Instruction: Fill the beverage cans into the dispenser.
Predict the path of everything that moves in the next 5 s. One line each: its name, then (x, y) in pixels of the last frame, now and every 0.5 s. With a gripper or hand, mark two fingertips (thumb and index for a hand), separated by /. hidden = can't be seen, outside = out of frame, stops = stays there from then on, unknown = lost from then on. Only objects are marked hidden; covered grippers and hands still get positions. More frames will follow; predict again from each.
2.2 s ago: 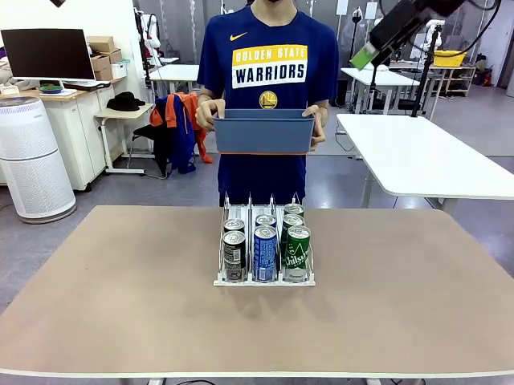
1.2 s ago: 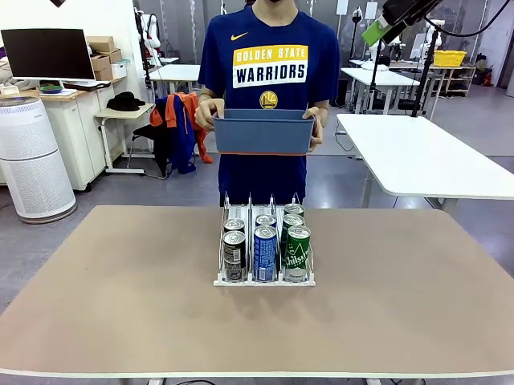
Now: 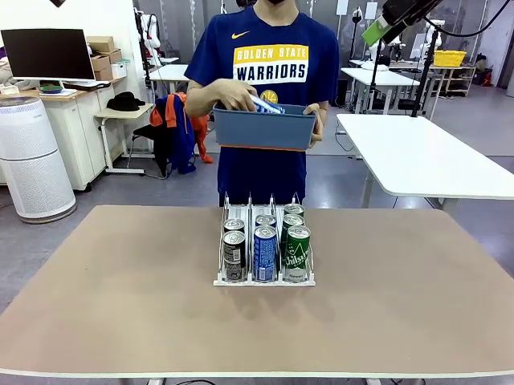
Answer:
blue Pocari Sweat can: (262, 107) (204, 94) (156, 85) (151, 92) (155, 93) (153, 95) (151, 96) stops
blue-gray plastic bin: (264, 127) (261, 125) (257, 125) (254, 128) (258, 129) stops
hand on the left: (255, 93)/(255, 110) (211, 87)/(196, 103) (174, 83)/(148, 99) (170, 90)/(142, 103) (172, 93)/(143, 104) (171, 94)/(142, 104) (170, 95)/(141, 105) stops
robot's left gripper: outside outside outside outside outside (70, 0)/(66, 6) (88, 33)/(80, 25) (107, 61)/(93, 44) (105, 55)/(91, 38) (127, 62)/(109, 46) (141, 75)/(124, 60)

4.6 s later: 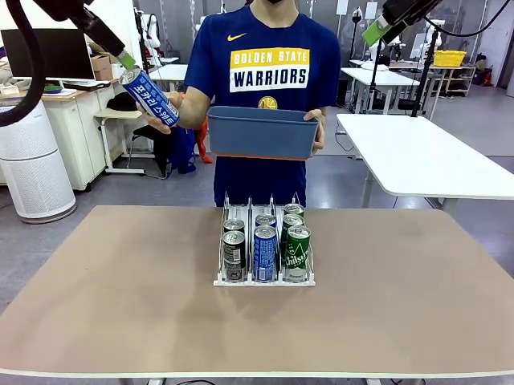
hand on the left: (168, 95)/(139, 106) (166, 95)/(137, 106) (164, 93)/(135, 103) (164, 91)/(133, 101) (164, 92)/(133, 102) (163, 92)/(133, 102) (166, 93)/(137, 104) (167, 91)/(137, 103) (167, 89)/(135, 102) (173, 83)/(131, 102) (176, 81)/(128, 104)
robot's left gripper: (132, 66)/(113, 49) (142, 74)/(124, 60) (142, 74)/(125, 62) (144, 86)/(128, 74) (147, 93)/(131, 82) (148, 95)/(134, 85) (145, 92)/(143, 91) (147, 91)/(137, 83) stops

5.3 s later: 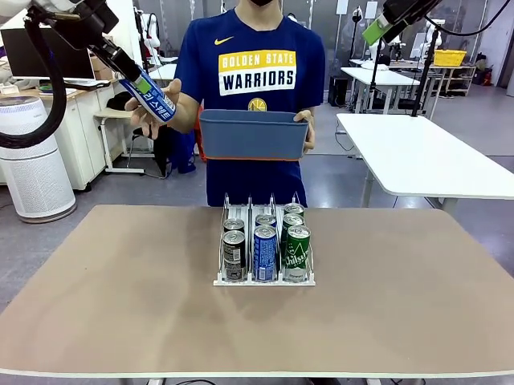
blue Pocari Sweat can: (147, 93) (147, 93) (165, 123) (189, 152) (190, 157) (207, 169) (224, 187) (232, 197) (248, 217) (263, 236) (263, 242)
blue-gray plastic bin: (253, 135) (261, 130) (264, 129) (266, 129) stops
hand on the left: (176, 81)/(126, 107) (203, 108)/(208, 142) (210, 108)/(213, 140) (213, 109)/(216, 140) (214, 109)/(218, 141) (216, 110)/(220, 142) outside outside outside outside outside
hand on the right: (295, 119)/(305, 144) (302, 111)/(313, 137) (307, 109)/(315, 136) (309, 109)/(316, 136) stops
robot's left gripper: (147, 91)/(137, 83) (147, 91)/(137, 83) (165, 117)/(153, 109) (198, 153)/(186, 146) (193, 152)/(181, 145) (213, 164)/(196, 156) (237, 186)/(217, 177) (236, 187)/(217, 178) (266, 220)/(245, 211) (277, 234)/(258, 223) (275, 239)/(254, 228)

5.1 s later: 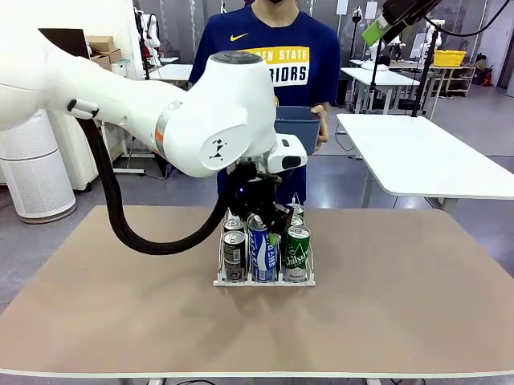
blue Pocari Sweat can: (263, 243) (263, 243) (262, 242) (262, 245) (264, 246) (262, 244) (259, 242) (258, 243) (259, 246) (261, 250) (262, 253)
blue Pocari Sweat can: (265, 253) (265, 250) (265, 247) hidden hidden hidden hidden hidden hidden hidden (259, 240)
robot's left gripper: (275, 242)/(254, 232) (277, 246)/(257, 237) (273, 239)/(253, 232) (273, 242)/(254, 235) (276, 245)/(257, 238) (278, 242)/(257, 235) (274, 236)/(254, 230) (269, 237)/(249, 230) (272, 241)/(252, 234) (282, 243)/(250, 233) (279, 226)/(243, 217)

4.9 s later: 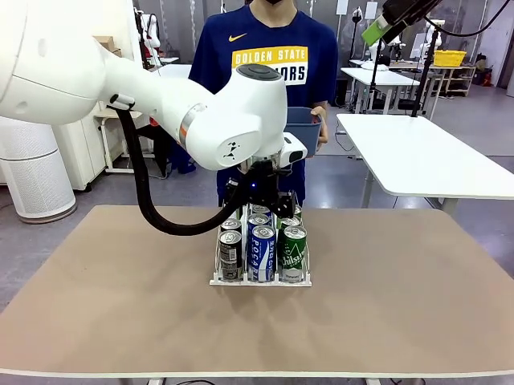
black Pepsi can: hidden hidden hidden hidden (262, 128) (260, 127) (258, 125) (256, 123) (254, 119) (254, 111) (244, 75)
blue-gray plastic bin: (268, 132) (267, 132) (266, 133) (266, 133) (266, 134) (265, 133) (262, 131) (260, 131) (259, 130) stops
hand on the left: outside outside outside outside outside (213, 112)/(216, 143) (215, 111)/(219, 139) (234, 116)/(243, 125) (242, 114)/(254, 117) (245, 109)/(258, 114) (243, 77)/(249, 87)
hand on the right: (312, 112)/(319, 139) (310, 113)/(318, 140) (308, 115)/(316, 141) (308, 116)/(316, 142) (308, 117)/(316, 143) (306, 117)/(314, 143) (305, 115)/(312, 141) (303, 114)/(310, 139) stops
robot's left gripper: (280, 228)/(244, 219) (279, 230)/(243, 220) (280, 229)/(244, 220) (280, 226)/(245, 216) (245, 190)/(211, 179) (177, 137)/(147, 125) (164, 88)/(137, 79) (167, 88)/(139, 79) (177, 80)/(151, 73) (173, 58)/(146, 52) (173, 59)/(146, 53)

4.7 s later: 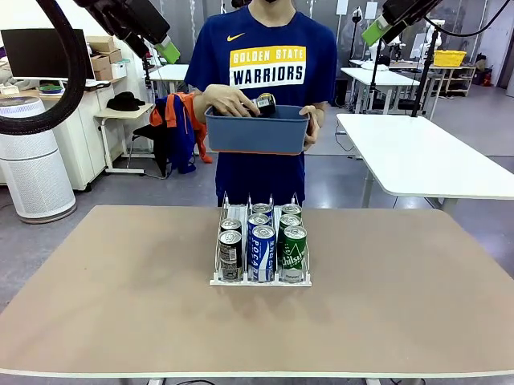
black Pepsi can: (254, 107) (225, 67) (166, 80) (167, 88) (173, 89) (178, 96) (177, 99) (175, 99) (173, 99) (170, 99) (168, 99)
hand on the left: (246, 107)/(259, 113) (230, 70)/(228, 80) (183, 80)/(156, 93) (181, 86)/(153, 100) (187, 85)/(158, 99) (193, 91)/(163, 105) (195, 97)/(163, 107) (192, 96)/(160, 107) (189, 94)/(158, 107) (187, 93)/(157, 108) (185, 94)/(155, 109)
robot's left gripper: (173, 59)/(146, 53) (173, 59)/(146, 53) (173, 59)/(146, 53) (173, 59)/(146, 53) (173, 60)/(146, 53) (173, 68)/(147, 62) (167, 82)/(144, 72) (165, 83)/(143, 69) (167, 89)/(145, 76) (168, 89)/(146, 76) (171, 100)/(150, 87)

